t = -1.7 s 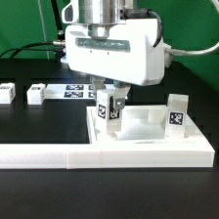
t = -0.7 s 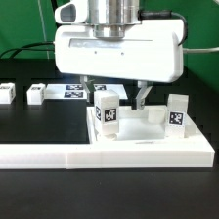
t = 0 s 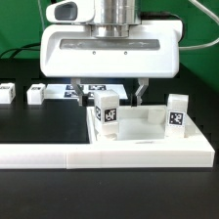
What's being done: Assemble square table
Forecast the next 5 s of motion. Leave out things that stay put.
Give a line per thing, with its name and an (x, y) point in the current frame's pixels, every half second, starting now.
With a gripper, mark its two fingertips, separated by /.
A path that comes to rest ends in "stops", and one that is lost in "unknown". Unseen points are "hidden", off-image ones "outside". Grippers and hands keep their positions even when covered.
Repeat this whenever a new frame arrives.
gripper: (88, 105)/(130, 106) (85, 106)/(125, 104) (95, 105)/(114, 104) (95, 106)/(113, 105) (97, 105)/(115, 106) (101, 105)/(114, 107) (104, 105)/(112, 108) (95, 104)/(125, 109) (91, 104)/(131, 106) (89, 105)/(131, 105) (87, 105)/(127, 103)

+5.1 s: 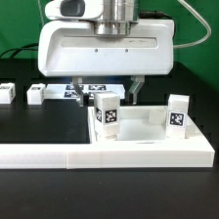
gripper: (87, 105)/(126, 103) (98, 104)/(116, 104) (97, 105)/(115, 105) (99, 104)/(114, 106) (102, 104)/(111, 107) (101, 102)/(114, 108) (99, 103)/(131, 108) (90, 104)/(131, 106) (87, 104)/(129, 104) (94, 104)/(120, 104) (97, 104)/(116, 104)

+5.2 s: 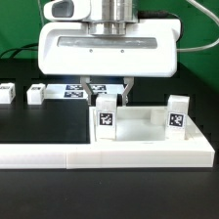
gripper: (97, 105)/(116, 105) (99, 104)/(115, 106) (104, 103)/(112, 106) (107, 103)/(113, 106) (99, 102)/(122, 107) (92, 104)/(128, 107) (90, 105)/(131, 106) (88, 105)/(129, 106) (99, 105)/(117, 106) (95, 105)/(112, 106) (99, 104)/(112, 107)

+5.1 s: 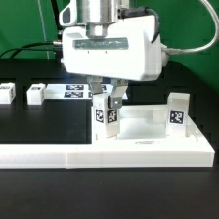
gripper: (101, 104)/(112, 107) (105, 104)/(109, 107) (101, 102)/(116, 109) (94, 102)/(124, 107) (87, 104)/(127, 106) (87, 106)/(122, 106) (95, 106)/(113, 106) (94, 105)/(111, 107) (99, 104)/(111, 107) (104, 104)/(110, 108) (102, 103)/(114, 110)

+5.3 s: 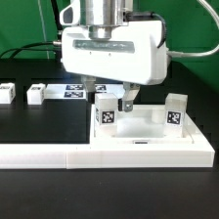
white table leg: (106, 115) (106, 115) (106, 115) (106, 115) (102, 116) (99, 116) (98, 115) stops
white square tabletop: (140, 127) (140, 127) (140, 127) (140, 127) (137, 127) (135, 128) (134, 127) stops
white table leg: (175, 116) (175, 116) (175, 116) (175, 116) (172, 117) (170, 118) (169, 118) stops
gripper: (95, 103)/(122, 110) (88, 104)/(127, 108) (85, 106)/(127, 107) (92, 106)/(117, 107) (93, 106)/(111, 107) (89, 105)/(106, 108) (84, 99)/(122, 103) (82, 90)/(123, 92) (78, 88)/(118, 89) (75, 88)/(114, 89) (80, 101)/(116, 103)

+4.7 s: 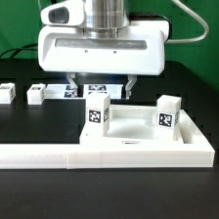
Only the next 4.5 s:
white table leg: (168, 118) (168, 118) (168, 118) (168, 118) (168, 118) (168, 118) (168, 118) (165, 118) (164, 118) (166, 113)
gripper: (82, 95)/(120, 96) (73, 105)/(109, 107) (71, 108)/(106, 111) (65, 111)/(100, 112) (69, 117)/(104, 117) (69, 122)/(104, 123) (80, 122)/(93, 123) (85, 122)/(88, 123) (85, 122)/(88, 123) (83, 123)/(86, 122)

